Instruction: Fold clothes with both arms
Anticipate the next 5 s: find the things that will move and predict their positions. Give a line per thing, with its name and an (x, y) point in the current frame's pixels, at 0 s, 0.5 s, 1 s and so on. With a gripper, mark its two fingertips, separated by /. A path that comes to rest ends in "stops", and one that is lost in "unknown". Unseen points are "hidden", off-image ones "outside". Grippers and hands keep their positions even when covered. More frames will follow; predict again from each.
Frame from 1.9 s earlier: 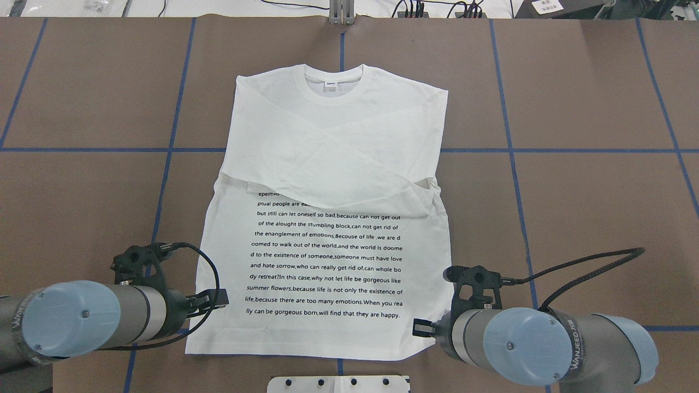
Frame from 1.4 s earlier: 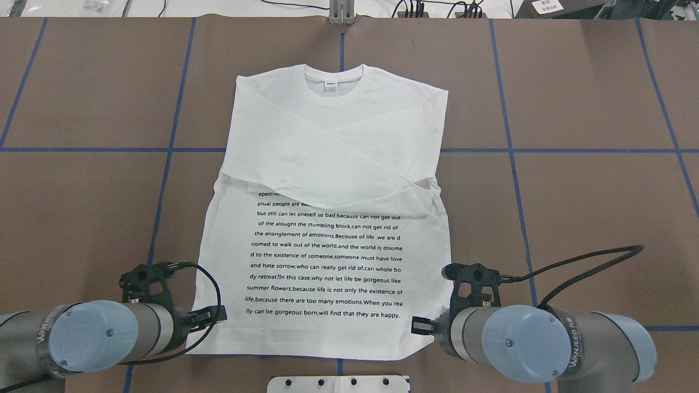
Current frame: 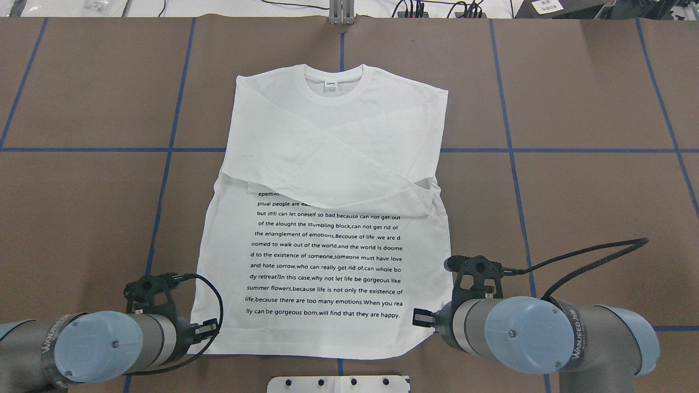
white printed T-shirt: (329, 216) (329, 216) (329, 216) (329, 216) (329, 217) (330, 222) (328, 242) (328, 257) (330, 266) (331, 248) (331, 212)
robot's left gripper: (190, 338)/(209, 332) (190, 340)/(209, 335) (189, 342)/(209, 336) (193, 343)/(207, 339) (203, 345)/(204, 344) (203, 352)/(205, 352) (197, 369)/(199, 368) outside outside (189, 345)/(191, 344) (191, 246)/(192, 246)
robot's right gripper: (432, 319)/(434, 320) (432, 319)/(434, 319) (432, 319)/(434, 319) (432, 318)/(434, 318) (433, 315)/(435, 315) (444, 314)/(445, 314) (462, 331)/(464, 331) (484, 376)/(486, 376) (497, 357)/(498, 358) (488, 275)/(490, 276) (470, 201)/(472, 202)

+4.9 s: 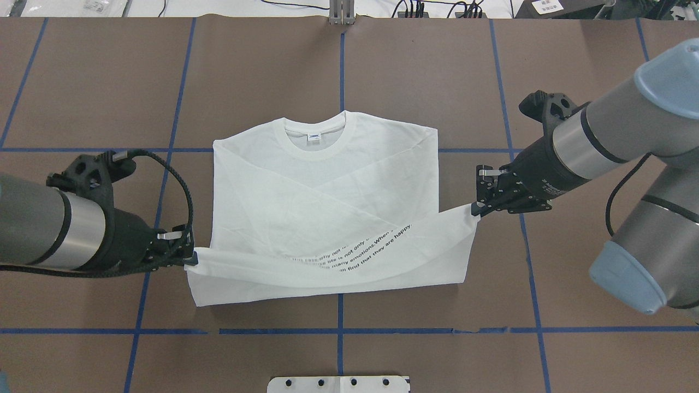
white printed T-shirt: (331, 213) (329, 206) (327, 199) (325, 192) (325, 186) (324, 183) (325, 185) stops
robot's left gripper: (193, 260)/(194, 259) (190, 205)/(191, 204) (193, 172)/(195, 171) (203, 154)/(205, 154) (197, 144)/(198, 144) (194, 137)/(195, 136) (203, 132)/(204, 131) (204, 132)/(207, 131) (182, 135)/(219, 124) (183, 130)/(222, 118) (182, 127)/(224, 114)
robot's right gripper: (473, 211)/(475, 212) (460, 163)/(462, 163) (444, 130)/(445, 130) (435, 111)/(437, 112) (440, 105)/(441, 105) (431, 96)/(432, 96) (426, 107)/(427, 108) (422, 116)/(428, 118) (420, 120)/(454, 127) (437, 184)/(476, 191) (429, 222)/(467, 229)

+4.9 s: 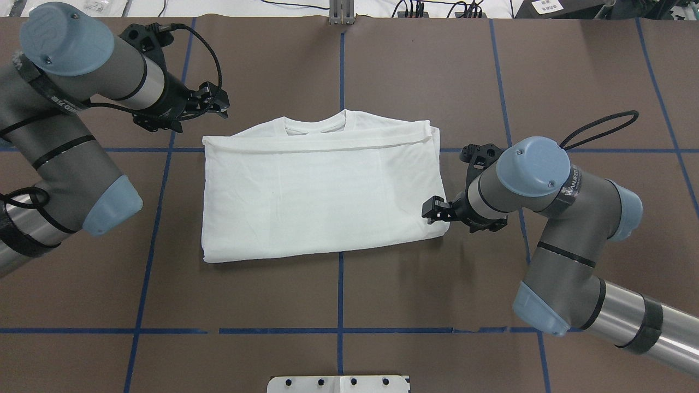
white printed T-shirt: (325, 189) (325, 189) (328, 190) (351, 197) (381, 209) (426, 245) (447, 281) (454, 294) (457, 299) stops
robot's left gripper: (182, 127)/(223, 115) (181, 127)/(223, 114) (180, 126)/(222, 113) (180, 123)/(222, 110) (180, 122)/(223, 109) (180, 122)/(223, 109) (179, 119)/(222, 106) (180, 119)/(223, 106) (211, 160)/(254, 150) (262, 241)/(304, 230) (294, 283)/(334, 270)
robot's right gripper: (430, 220)/(469, 227) (425, 222)/(459, 228) (431, 224)/(445, 226) (448, 224)/(449, 224) (504, 241)/(505, 241) (545, 321)/(546, 322) outside outside (468, 371)/(507, 371) (440, 285)/(485, 292) (438, 260)/(483, 269)

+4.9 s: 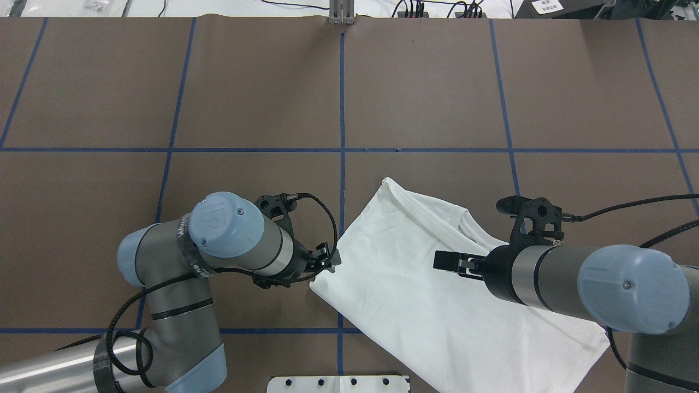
white printed T-shirt: (457, 299) (457, 299) (457, 299) (457, 299) (454, 298) (442, 290) (413, 266) (374, 226) (362, 201) (355, 181) (354, 182)
robot's left gripper: (290, 280)/(331, 267) (302, 282)/(339, 270) (304, 282)/(338, 271) (308, 284)/(336, 275) (323, 284)/(325, 283) (317, 275)/(319, 275) (286, 209)/(288, 208) (270, 144)/(271, 143) (286, 101)/(287, 101) (297, 74)/(298, 74) (287, 70)/(307, 64)
robot's right gripper: (438, 261)/(483, 271) (440, 255)/(484, 265) (441, 253)/(485, 263) (441, 252)/(486, 263) (442, 250)/(487, 260) (443, 248)/(488, 259) (446, 242)/(490, 253) (443, 239)/(487, 250) (443, 237)/(487, 249) (444, 235)/(488, 246) (445, 229)/(488, 241)

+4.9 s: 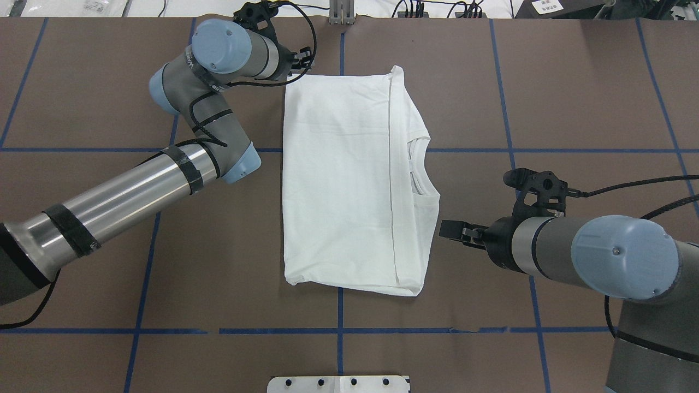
robot's left gripper: (290, 72)/(307, 66) (261, 72)/(294, 62) (212, 104)/(248, 96) (196, 120)/(234, 112) (195, 121)/(234, 113) (196, 121)/(235, 113) (198, 122)/(236, 113) (200, 120)/(238, 112) stops
robot's right gripper: (445, 231)/(488, 243) (428, 213)/(472, 223) (411, 203)/(456, 202) (389, 186)/(430, 180) (388, 192)/(427, 184) (387, 198)/(426, 190) (389, 202)/(427, 195) (390, 208)/(428, 201) (395, 208)/(433, 201) (402, 205)/(441, 199) (413, 203)/(452, 196)

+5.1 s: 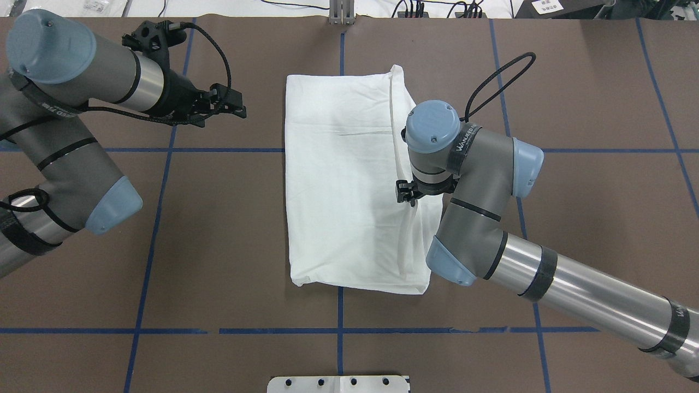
robot's left gripper: (205, 122)/(243, 113) (208, 124)/(246, 116) (214, 129)/(253, 120) (224, 140)/(262, 129) (251, 214)/(290, 197) (275, 282)/(312, 262) (284, 287)/(318, 269) (296, 283)/(316, 273) (301, 282)/(315, 274) stops
robot's right gripper: (414, 203)/(453, 196) (420, 202)/(459, 195) (439, 199)/(478, 190) (436, 192)/(476, 184) (431, 190)/(474, 184) (427, 194)/(471, 189) stops

